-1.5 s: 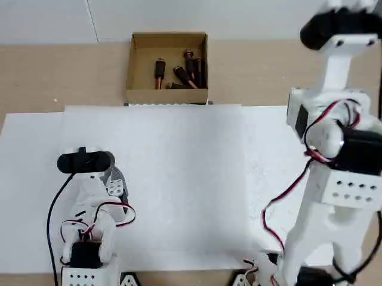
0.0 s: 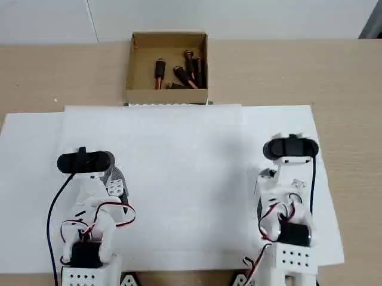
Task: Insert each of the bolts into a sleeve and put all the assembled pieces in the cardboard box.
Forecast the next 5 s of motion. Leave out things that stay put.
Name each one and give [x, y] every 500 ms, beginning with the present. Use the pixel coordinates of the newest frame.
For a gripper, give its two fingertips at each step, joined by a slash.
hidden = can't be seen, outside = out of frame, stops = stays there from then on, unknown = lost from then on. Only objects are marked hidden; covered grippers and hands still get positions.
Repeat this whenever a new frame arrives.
right gripper: [267, 172]/[275, 170] [262, 168]/[270, 167] [257, 165]/[265, 164] [254, 162]/[261, 161] stops

